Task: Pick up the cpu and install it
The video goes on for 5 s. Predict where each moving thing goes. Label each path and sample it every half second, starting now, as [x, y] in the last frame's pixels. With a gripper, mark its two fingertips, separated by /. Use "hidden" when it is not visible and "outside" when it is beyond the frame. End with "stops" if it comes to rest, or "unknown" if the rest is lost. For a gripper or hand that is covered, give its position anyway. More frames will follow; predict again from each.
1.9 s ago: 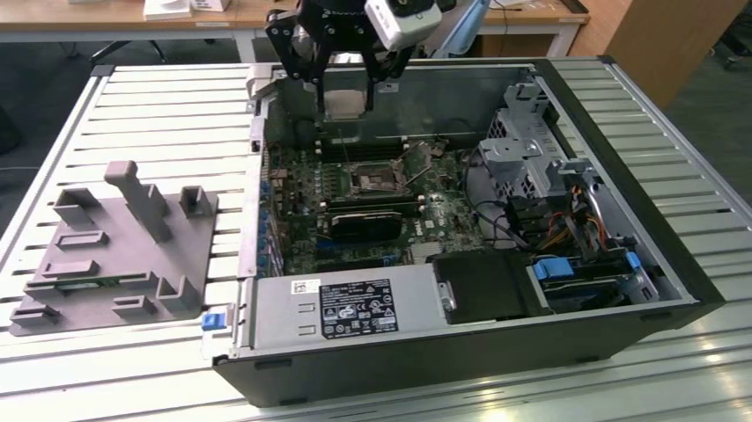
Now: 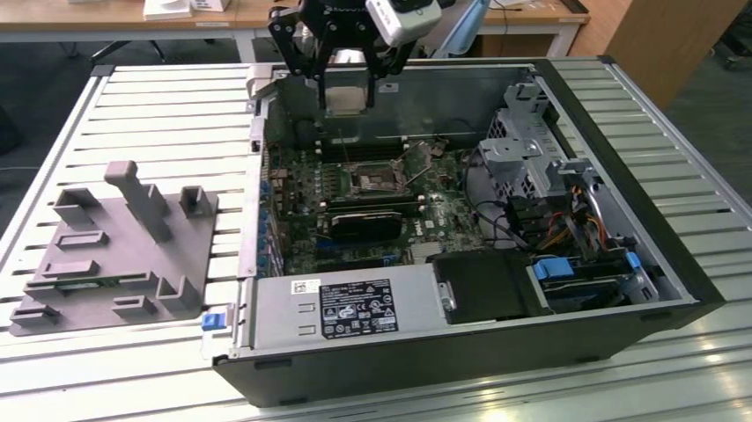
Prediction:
silver square CPU: [345, 101] [346, 97] [349, 90] [356, 88] [361, 86] [365, 84] [368, 83] stops
gripper: [365, 118]/[326, 119] [365, 115]/[326, 117] [367, 107]/[329, 108] [373, 105]/[336, 106] [379, 103]/[342, 104] [382, 100]/[345, 101] [385, 98]/[349, 99] stops

